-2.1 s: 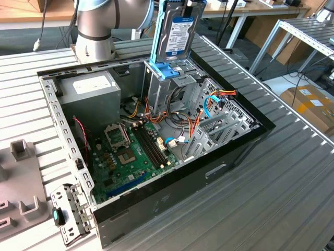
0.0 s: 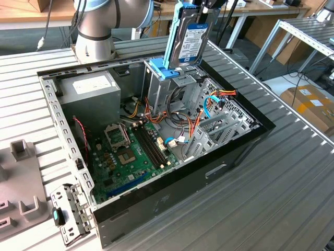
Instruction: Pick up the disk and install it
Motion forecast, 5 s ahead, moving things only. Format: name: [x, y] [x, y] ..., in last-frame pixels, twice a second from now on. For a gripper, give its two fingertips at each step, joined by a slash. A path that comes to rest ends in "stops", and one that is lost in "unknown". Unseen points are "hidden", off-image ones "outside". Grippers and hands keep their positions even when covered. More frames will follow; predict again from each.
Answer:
hard disk in blue caddy: [190, 35] [193, 36] [195, 37] [197, 38] [199, 39] [204, 43] [211, 49] [216, 54] [219, 56] [221, 55] [226, 60]
gripper: [194, 17]/[200, 22] [198, 20]/[204, 26] [200, 21]/[207, 28] [202, 19]/[208, 25] [203, 19]/[210, 25] [208, 23]/[215, 30] [216, 29]/[223, 36] [223, 35]/[231, 42] [224, 33]/[232, 41] [225, 33]/[234, 40] [231, 37]/[240, 45]

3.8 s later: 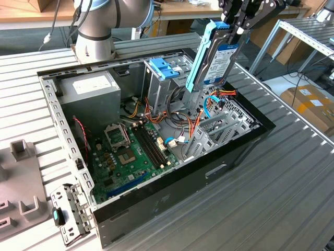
hard disk in blue caddy: [218, 56] [220, 55] [224, 57] [230, 63] [235, 68] [239, 72] [242, 76] [242, 77] [243, 79] [244, 80] [244, 82]
gripper: [223, 35]/[231, 42] [224, 33]/[232, 40] [229, 36]/[237, 43] [237, 42]/[246, 49] [246, 48]/[255, 56] [253, 54]/[262, 62] [253, 54]/[262, 62] [255, 55]/[264, 64] [256, 56]/[266, 65] [256, 57]/[266, 66] [255, 59]/[265, 68]

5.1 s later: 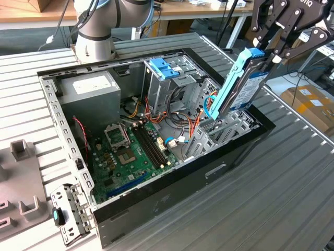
hard disk in blue caddy: [244, 82] [243, 85] [241, 88] [240, 90] [239, 93] [237, 94] [236, 95] [235, 95] [233, 97] [231, 101] [229, 105]
gripper: [254, 60]/[264, 69] [253, 64]/[262, 73] [251, 67]/[261, 76] [249, 69]/[259, 78] [248, 71]/[258, 80] [246, 72]/[256, 81] [245, 74]/[254, 82] [244, 74]/[253, 82] [242, 77]/[251, 85] [240, 79]/[249, 87] [237, 84]/[246, 93]

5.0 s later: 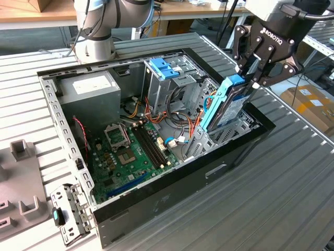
hard disk in blue caddy: [229, 105] [226, 109] [223, 113] [221, 117] [219, 121] [217, 123] [216, 125] [211, 133] [208, 138] stops
gripper: [237, 84]/[246, 93] [235, 88]/[243, 97] [232, 93]/[240, 102] [229, 98]/[237, 106] [227, 102]/[235, 110] [225, 106]/[233, 114] [225, 107]/[232, 115] [223, 105]/[233, 116] [223, 104]/[234, 117] [221, 107]/[232, 120] [220, 108]/[231, 120]

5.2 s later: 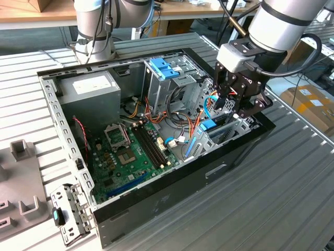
gripper: [219, 108]/[230, 120] [219, 108]/[230, 120] [219, 108]/[230, 120] [219, 107]/[231, 119] [221, 104]/[232, 116] [222, 103]/[233, 115] [223, 100]/[234, 112] [223, 98]/[234, 110] stops

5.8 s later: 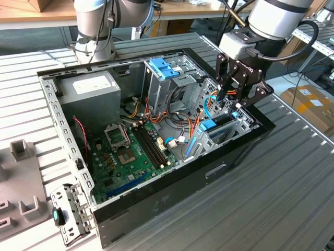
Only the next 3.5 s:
gripper: [222, 99]/[233, 110] [222, 99]/[233, 110] [224, 103]/[229, 108] [226, 104]/[228, 106] stops

